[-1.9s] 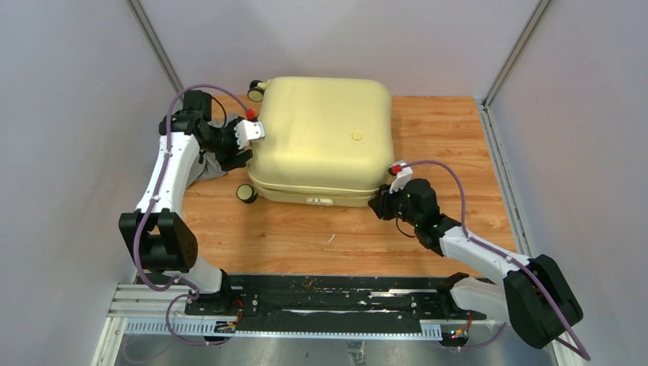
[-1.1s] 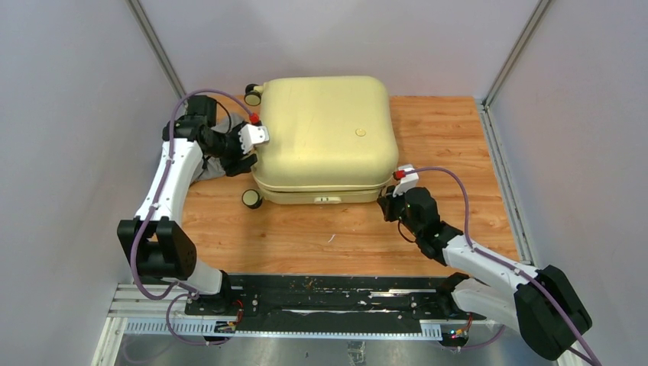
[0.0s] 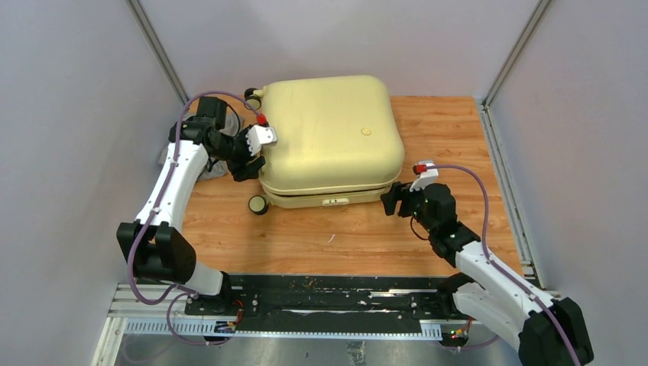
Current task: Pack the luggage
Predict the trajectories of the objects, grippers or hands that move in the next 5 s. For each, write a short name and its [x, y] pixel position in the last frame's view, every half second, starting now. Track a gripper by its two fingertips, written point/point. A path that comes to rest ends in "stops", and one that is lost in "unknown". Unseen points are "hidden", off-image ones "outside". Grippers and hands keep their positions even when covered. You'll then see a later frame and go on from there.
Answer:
robot's left gripper: [253, 157]/[259, 176] [253, 156]/[259, 175] [253, 155]/[259, 174] [254, 155]/[260, 174] [255, 156]/[261, 175] [254, 160]/[261, 178] [268, 166]/[274, 185] [271, 177]/[279, 194] stops
robot's right gripper: [382, 194]/[403, 191] [376, 192]/[390, 189] [378, 192]/[387, 190] [384, 187]/[384, 187] [381, 188]/[381, 188] [348, 197]/[348, 197] [312, 201]/[319, 196] [382, 190]/[398, 187] [370, 178]/[385, 174] [374, 179]/[383, 175] [373, 187]/[381, 183]

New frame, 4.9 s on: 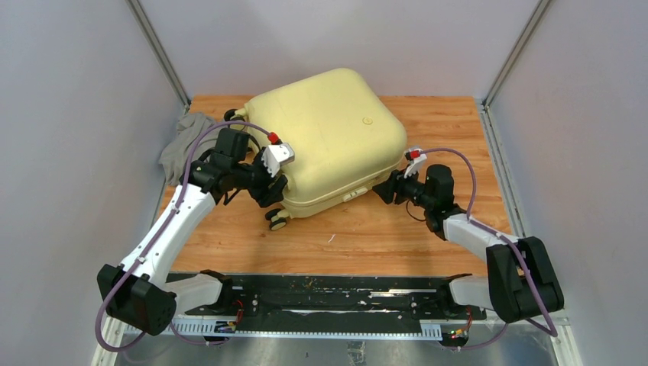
robot's right gripper: [373, 187]/[382, 183] [371, 184]/[379, 181] [373, 180]/[373, 180] [368, 183]/[368, 183] [361, 185]/[361, 185] [363, 184]/[363, 184] [372, 184]/[382, 180] [369, 178]/[376, 175] [369, 175]/[371, 174] [373, 176]/[373, 176] [367, 175]/[367, 175]

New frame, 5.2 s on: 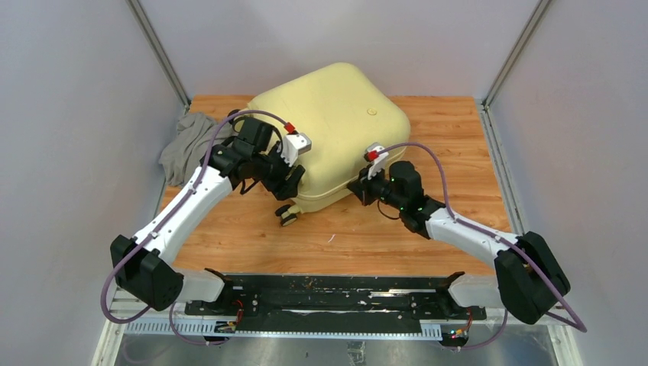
robot's left gripper: [285, 178]/[297, 193] [293, 177]/[304, 193] [292, 177]/[304, 193] [292, 177]/[304, 193] [293, 177]/[304, 193] [293, 177]/[304, 192] [292, 179]/[303, 194] [290, 181]/[302, 197] [296, 187]/[308, 201] [304, 159]/[322, 183] [241, 114]/[265, 131]
robot's right gripper: [348, 184]/[348, 184] [351, 184]/[358, 179] [379, 181]/[390, 178] [375, 177]/[384, 174] [376, 171]/[380, 169] [382, 169]/[382, 169] [379, 173]/[379, 173] [363, 185]/[363, 185] [341, 199]/[341, 199] [356, 198]/[356, 198] [355, 199]/[355, 199]

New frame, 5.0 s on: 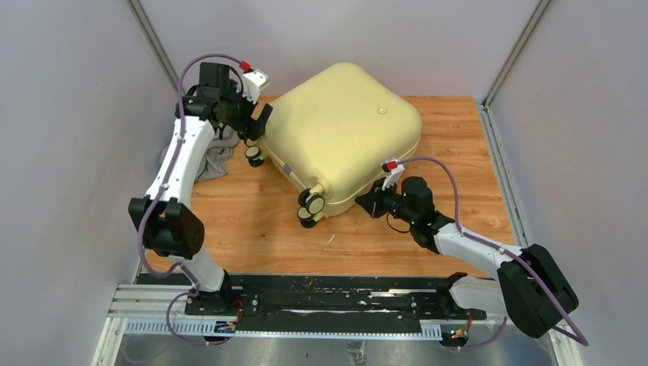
pale yellow wheeled suitcase: [337, 139] [337, 139] [330, 140] [313, 143] [302, 144] [300, 144] stops
robot's left gripper: [241, 114]/[265, 131] [243, 115]/[261, 130] [248, 133]/[260, 142] [227, 156]/[248, 173] [296, 179]/[284, 212] [343, 193]/[316, 206] [342, 194]/[327, 199] [346, 188]/[332, 193] [341, 188]/[327, 193] stops
robot's right gripper: [355, 199]/[355, 199] [355, 199]/[355, 199] [355, 199]/[355, 199] [359, 188]/[359, 188] [355, 185]/[355, 185] [354, 186]/[354, 186] [356, 185]/[356, 185] [354, 194]/[354, 194] [366, 188]/[377, 179] [357, 190]/[362, 180] [353, 184]/[354, 181]

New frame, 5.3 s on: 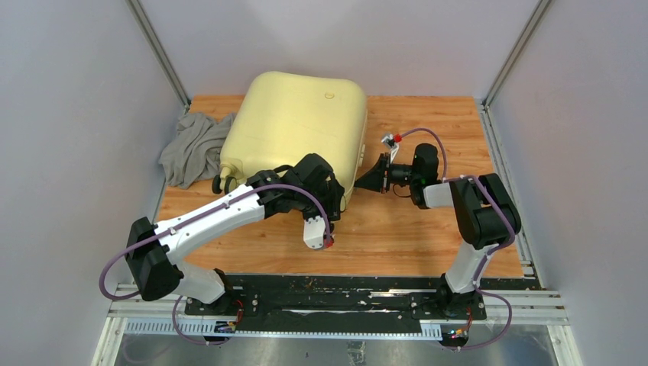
robot's left gripper: [339, 188]/[325, 192] [338, 187]/[324, 192] [341, 190]/[327, 194] [343, 189]/[329, 193] [365, 161]/[353, 169] [348, 167]/[336, 176] [343, 170]/[331, 178] [341, 169]/[329, 177] [341, 168]/[328, 175] [341, 170]/[328, 178] [348, 174]/[335, 182]
robot's right gripper: [353, 183]/[353, 183] [351, 186]/[351, 186] [352, 192]/[352, 192] [350, 196]/[350, 196] [351, 209]/[356, 204] [369, 187]/[380, 179] [357, 176]/[361, 167] [351, 177]/[351, 175] [351, 177]/[351, 177] [351, 182]/[351, 182] [353, 193]/[353, 193]

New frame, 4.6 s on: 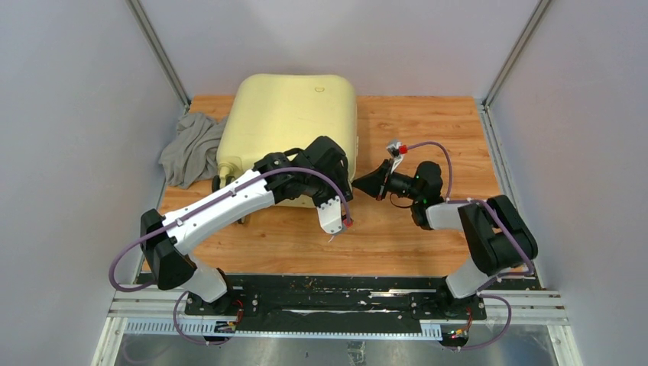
pale yellow wheeled suitcase: [289, 141] [293, 144] [296, 143] [296, 144] [295, 147] [295, 148] [295, 148] [303, 146] [315, 142] [323, 140] [335, 141]
robot's left gripper: [341, 170]/[328, 177] [349, 175]/[336, 182] [356, 170]/[343, 179] [346, 130]/[338, 164] [204, 150]/[235, 170] [202, 191]/[232, 202] [227, 198]/[240, 202] [238, 197]/[252, 202] [269, 191]/[284, 196] [273, 189]/[288, 193] [284, 191]/[297, 196]
robot's right gripper: [351, 183]/[351, 183] [352, 194]/[352, 194] [349, 197]/[349, 197] [350, 200]/[350, 200] [343, 206]/[343, 206] [341, 208]/[341, 208] [341, 208]/[341, 208] [345, 205]/[345, 205] [366, 184]/[366, 184] [365, 181]/[365, 181] [359, 194]/[359, 194]

